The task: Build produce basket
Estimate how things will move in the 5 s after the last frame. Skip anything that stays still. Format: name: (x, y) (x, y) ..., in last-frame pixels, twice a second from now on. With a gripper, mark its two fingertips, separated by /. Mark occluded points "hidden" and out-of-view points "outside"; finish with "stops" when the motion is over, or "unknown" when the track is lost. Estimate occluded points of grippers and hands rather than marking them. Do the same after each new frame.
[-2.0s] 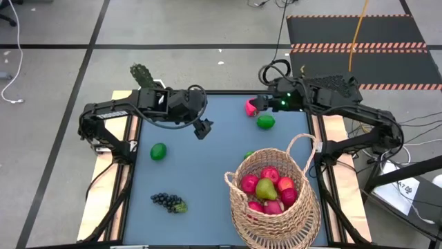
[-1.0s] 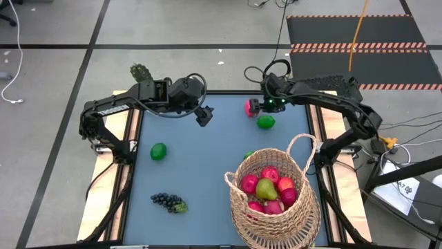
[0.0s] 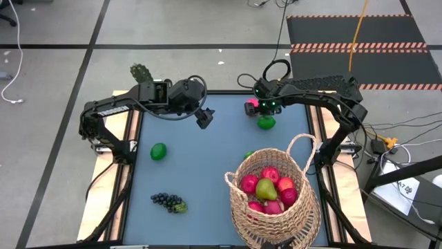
bright green lime: (266, 122) (266, 122) (269, 128) (269, 130) (269, 133) (269, 135) stops
robot's left gripper: (202, 96)/(214, 111) (204, 95)/(216, 110) (204, 95)/(216, 110) (204, 96)/(216, 111) (204, 96)/(216, 111) (204, 96)/(216, 111) (199, 99)/(210, 114) (199, 99)/(210, 115) (200, 105)/(211, 120) (207, 105)/(219, 118) (208, 104)/(221, 116)
robot's right gripper: (250, 114)/(260, 113) (250, 113)/(259, 113) (249, 116)/(257, 116) (251, 113)/(257, 113) (252, 113)/(254, 113) (251, 114)/(252, 114) (250, 113)/(250, 113) (256, 116)/(257, 116) (260, 121)/(260, 121) (263, 109)/(263, 108) (263, 106)/(264, 105)

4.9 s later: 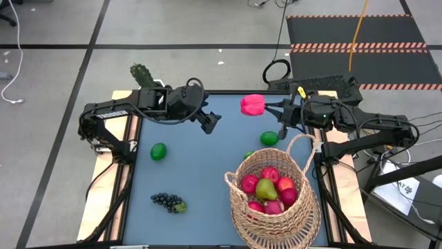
red bell pepper: (253, 104) (253, 103) (253, 107) (255, 106) (258, 97) (259, 91) (258, 98) (259, 113) (260, 129) (263, 148) (273, 168)
robot's left gripper: (208, 104)/(221, 116) (209, 107)/(223, 118) (209, 107)/(223, 118) (209, 107)/(223, 118) (209, 105)/(223, 117) (208, 104)/(222, 115) (208, 104)/(222, 115) (209, 104)/(223, 116) (201, 105)/(216, 115) (194, 105)/(207, 118) (195, 102)/(206, 116)
robot's right gripper: (263, 106)/(264, 105) (264, 106)/(264, 105) (264, 110)/(264, 109) (264, 112)/(264, 111) (264, 110)/(265, 110) (266, 99)/(266, 99) (264, 109)/(264, 108) (267, 122)/(268, 122) (275, 131)/(275, 131) (275, 152)/(276, 152) (283, 172)/(285, 172)

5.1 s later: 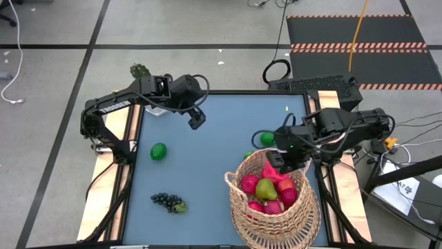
red bell pepper: (275, 172) (280, 174) (281, 176) (285, 174) stops
dark green lime: (158, 151) (158, 151) (158, 151) (158, 151) (158, 151) (158, 151) (158, 151) (158, 152) (160, 153) (163, 154) (166, 156)
robot's left gripper: (195, 102)/(205, 117) (196, 104)/(205, 119) (194, 105)/(202, 121) (194, 105)/(202, 121) (179, 114)/(190, 127) (165, 136)/(181, 145) (148, 146)/(163, 156) (151, 146)/(164, 157) (153, 149)/(166, 160) (159, 148)/(169, 157) (163, 152)/(174, 159)
robot's right gripper: (282, 173)/(283, 173) (285, 174)/(286, 174) (280, 178)/(283, 177) (266, 170)/(273, 170) (263, 135)/(267, 134) (268, 124)/(271, 121) (270, 132)/(271, 127) (270, 133)/(271, 128) (268, 131)/(269, 126) stops

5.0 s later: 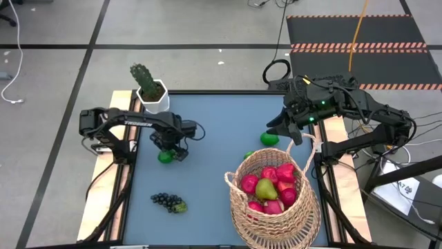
dark green lime: (166, 156) (193, 137) (218, 95) (212, 66) stops
robot's left gripper: (163, 152)/(174, 159) (191, 132)/(202, 138) (216, 92)/(225, 95) (214, 60)/(217, 65) (214, 58)/(217, 72) (214, 52)/(217, 77) (214, 51)/(217, 78) (214, 50)/(217, 78) (214, 53)/(217, 77) (214, 58)/(217, 72) (214, 60)/(217, 70)
robot's right gripper: (267, 132)/(267, 127) (267, 132)/(267, 126) (266, 128)/(267, 122) (265, 125)/(266, 119) stops

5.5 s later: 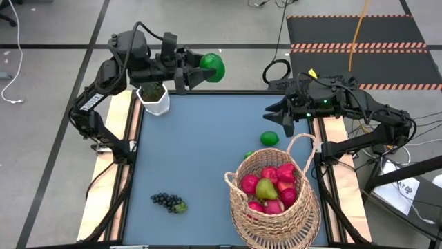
dark green lime: (212, 67) (212, 67) (212, 66) (245, 105) (262, 148) (268, 162) (265, 167) (258, 168) stops
robot's left gripper: (214, 58)/(217, 70) (214, 56)/(217, 71) (214, 56)/(217, 73) (248, 96)/(249, 113) (266, 139)/(267, 157) (269, 155)/(273, 172) (265, 159)/(270, 175) (265, 158)/(270, 177) (252, 129)/(260, 146) (222, 105)/(228, 120) (222, 113)/(230, 126)
robot's right gripper: (264, 116)/(266, 110) (264, 111)/(267, 106) (264, 111)/(267, 106) (277, 116)/(280, 110) (291, 113)/(293, 105) (294, 113)/(296, 105) (296, 115)/(297, 107) (296, 115)/(297, 107) (285, 116)/(286, 109) (268, 104)/(272, 100) (264, 105)/(269, 102)

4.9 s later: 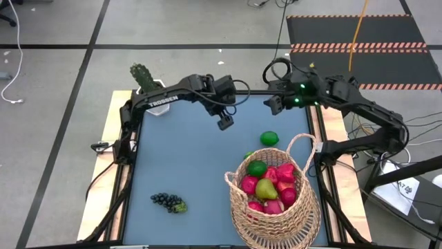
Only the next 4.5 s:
bright green lime: (269, 138) (269, 138) (269, 138) (269, 138) (269, 139) (269, 139) (269, 139) (269, 137) (272, 117) (274, 102)
robot's left gripper: (221, 111)/(229, 125) (222, 120)/(234, 132) (227, 128)/(240, 138) (231, 125)/(245, 135) (232, 125)/(246, 135) (232, 124)/(246, 134) (232, 124)/(246, 134) (233, 125)/(246, 136) (233, 127)/(246, 138) (234, 127)/(246, 140)
robot's right gripper: (264, 103)/(269, 101) (266, 112)/(272, 103) (264, 125)/(266, 112) (266, 134)/(266, 121) (269, 140)/(268, 127) (269, 145)/(269, 130) (269, 147)/(268, 132) (268, 145)/(268, 133) (265, 127)/(269, 114) (269, 101)/(278, 90)

